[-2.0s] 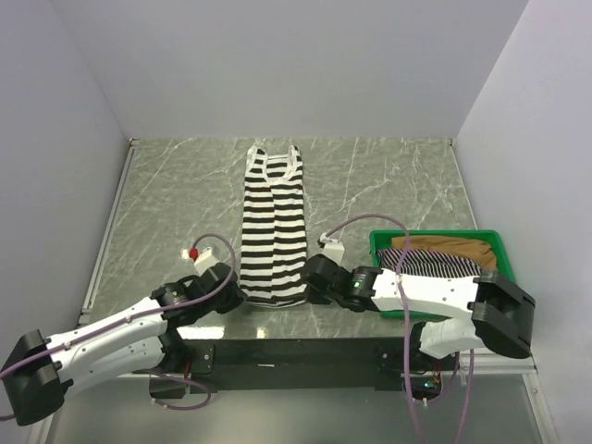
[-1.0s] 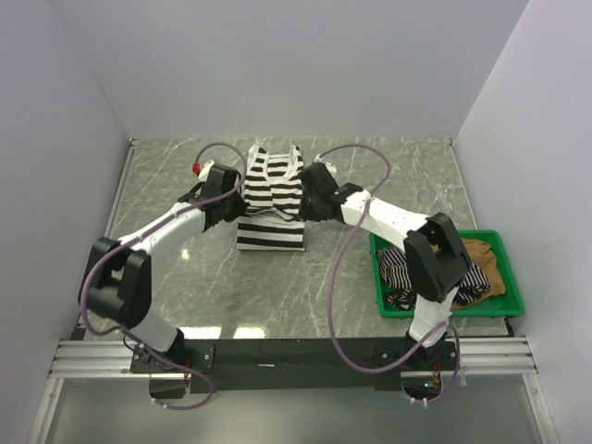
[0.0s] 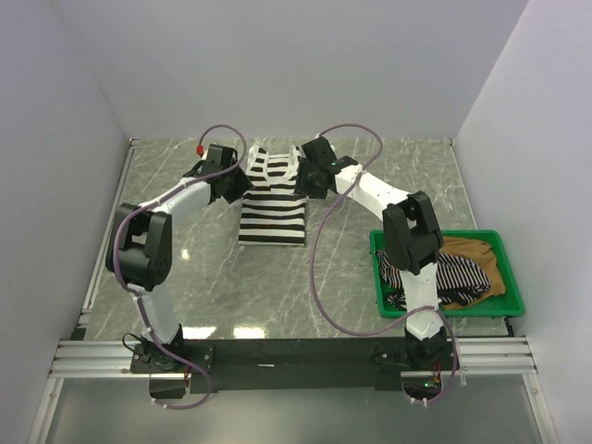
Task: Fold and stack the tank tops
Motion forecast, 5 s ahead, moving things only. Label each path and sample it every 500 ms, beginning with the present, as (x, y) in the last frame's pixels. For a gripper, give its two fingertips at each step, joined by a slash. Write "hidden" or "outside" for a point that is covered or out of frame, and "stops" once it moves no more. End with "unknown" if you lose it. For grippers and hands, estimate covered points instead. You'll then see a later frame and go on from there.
wide-striped black and white tank top: (273, 198) (273, 198) (274, 198) (274, 198) (274, 198) (274, 198) (274, 198) (274, 199) (276, 206) (278, 228) (279, 225)
robot's left gripper: (243, 195)/(253, 187) (252, 224)/(254, 223) (253, 233)/(255, 232) (246, 228)/(254, 221) (240, 240)/(251, 231) (240, 245)/(249, 239) (238, 247)/(248, 239) (241, 244)/(246, 241) (249, 253)/(249, 253) (253, 283)/(253, 283) (249, 235)/(249, 235)
robot's right gripper: (297, 194)/(309, 196) (295, 214)/(304, 216) (300, 224)/(308, 225) (303, 220)/(315, 223) (304, 235)/(313, 237) (302, 241)/(310, 244) (299, 243)/(305, 245) (302, 243)/(304, 244) (309, 252)/(309, 252) (312, 285)/(312, 285) (307, 238)/(307, 238)

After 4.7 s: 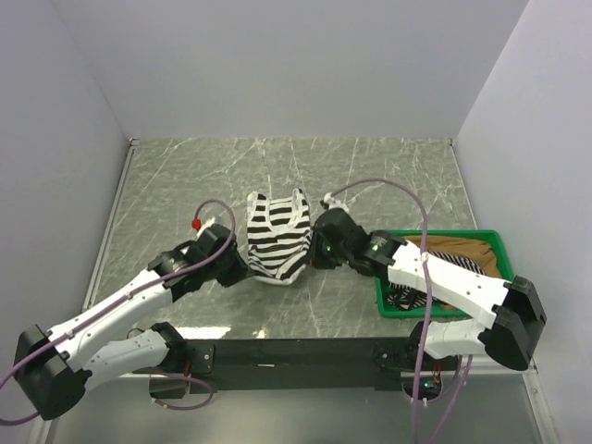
wide-striped black and white tank top: (278, 238) (279, 214) (280, 195) (283, 193) (283, 193) (286, 192) (283, 192) (283, 192) (283, 192) (283, 192) (249, 184)
robot's left gripper: (253, 272)/(253, 272) (248, 204)/(248, 204) (263, 167)/(263, 167) (261, 162)/(269, 153) (269, 170)/(270, 169) (267, 178)/(272, 174) (247, 182)/(262, 172) (249, 193)/(266, 184) (250, 190)/(266, 185) (259, 189)/(260, 188) (233, 183)/(233, 183)
robot's right gripper: (305, 260)/(305, 260) (303, 209)/(303, 209) (312, 180)/(312, 180) (319, 184)/(326, 189) (293, 167)/(302, 170) (311, 178)/(319, 181) (312, 184)/(321, 187) (310, 187)/(323, 191) (309, 191)/(322, 195) (310, 188)/(323, 192) (318, 178)/(331, 182)

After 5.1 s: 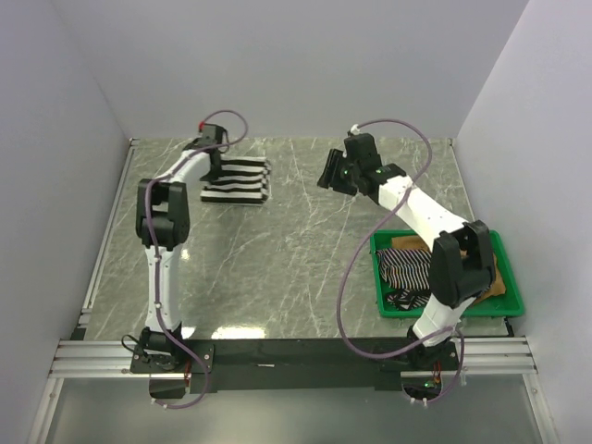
wide-striped black and white tank top: (237, 180) (169, 171) (154, 166) stops
thin-striped black and white tank top: (430, 277) (430, 277) (430, 277) (430, 277) (430, 277) (420, 254) (410, 225) (362, 215) (307, 212) stops
robot's left gripper: (210, 180)/(210, 180) (136, 174)/(136, 174) (123, 160)/(131, 158) (122, 139)/(137, 126) (262, 193)/(280, 189) (261, 217)/(279, 215) (255, 206)/(275, 204) (200, 149)/(220, 141) (226, 239)/(238, 231) (246, 241)/(255, 235) (247, 239)/(257, 233)
robot's right gripper: (318, 184)/(332, 187) (318, 193)/(332, 196) (318, 182)/(332, 185) (338, 188)/(353, 194) (391, 253)/(409, 271) (399, 280)/(401, 282) (421, 207)/(421, 207) (325, 103)/(325, 103) (321, 252)/(333, 254) (297, 238)/(309, 237) (292, 228)/(303, 227)

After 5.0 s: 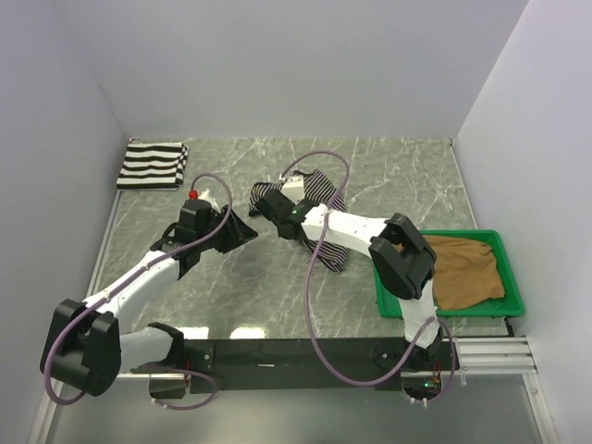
thin-striped black and white tank top: (307, 212) (307, 212) (308, 214) (309, 215) (310, 216) (311, 216) (313, 218) (314, 218) (315, 211) (248, 188) (234, 238)
robot's left gripper: (247, 240)/(257, 234) (252, 232)/(262, 226) (271, 232)/(281, 227) (285, 239)/(295, 235) (290, 237)/(293, 235) (284, 229)/(297, 226) (285, 235)/(298, 234) (295, 236)/(298, 235) (286, 194)/(286, 194) (182, 116)/(182, 116) (262, 162)/(262, 162)
robot's right gripper: (291, 227)/(302, 227) (303, 227)/(303, 227) (309, 238)/(309, 238) (310, 247)/(315, 247) (310, 244)/(311, 244) (316, 243)/(316, 243) (329, 241)/(329, 241) (334, 237)/(334, 237) (372, 198)/(372, 198) (446, 146)/(446, 146) (343, 229)/(343, 229)

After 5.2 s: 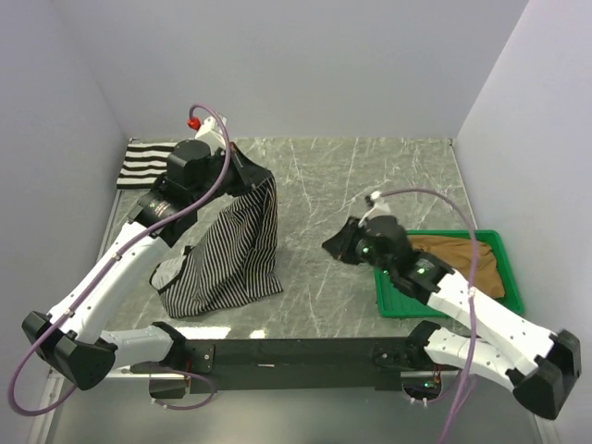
thin-striped black and white tank top: (228, 259) (226, 259) (224, 260) (223, 260) (223, 260) (223, 260) (223, 260) (223, 260) (222, 259) (232, 228) (258, 150)
robot's left gripper: (270, 172)/(270, 172) (256, 173)/(256, 173) (243, 172)/(243, 172) (241, 174)/(241, 174) (241, 174)/(241, 174) (239, 174)/(239, 174) (239, 175)/(239, 175) (238, 176)/(238, 176) (237, 175)/(237, 175) (207, 146)/(207, 146) (173, 46)/(173, 46)
robot's right gripper: (323, 244)/(325, 244) (277, 286)/(282, 288) (252, 289)/(258, 293) (252, 290)/(258, 294) (256, 284)/(261, 289) (255, 288)/(260, 292) (255, 289)/(260, 294) (257, 288)/(260, 290) (261, 286)/(261, 286) (296, 227)/(296, 227) (340, 75)/(340, 75)

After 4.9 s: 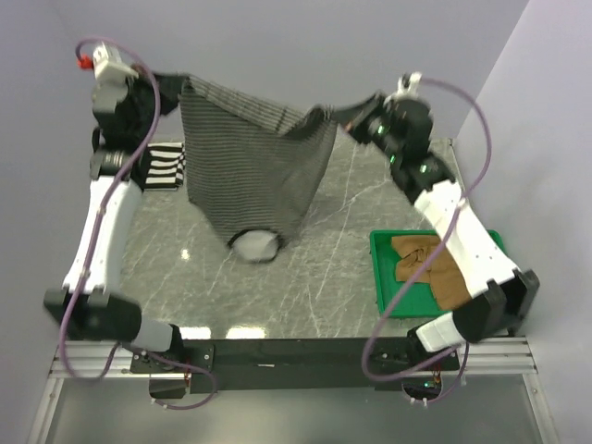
thin-striped black and white tank top: (255, 165) (265, 111) (277, 201) (273, 231) (272, 233) (272, 233) (272, 233) (272, 233) (272, 233) (272, 233) (278, 231)
robot's left gripper: (182, 75)/(182, 75) (163, 53)/(163, 53) (202, 231)/(202, 231) (197, 238)/(203, 230) (177, 170)/(184, 162) (154, 138)/(163, 132) (161, 144)/(169, 138) (164, 148)/(172, 143) (166, 150)/(173, 145) (167, 152)/(174, 146) (177, 168)/(182, 164)
robot's right gripper: (332, 113)/(332, 113) (348, 84)/(348, 84) (340, 266)/(340, 266) (341, 275)/(347, 279) (224, 280)/(231, 280) (189, 286)/(195, 286) (189, 300)/(196, 299) (188, 299)/(196, 297) (185, 299)/(193, 296) (190, 299)/(191, 298) (231, 311)/(231, 311)

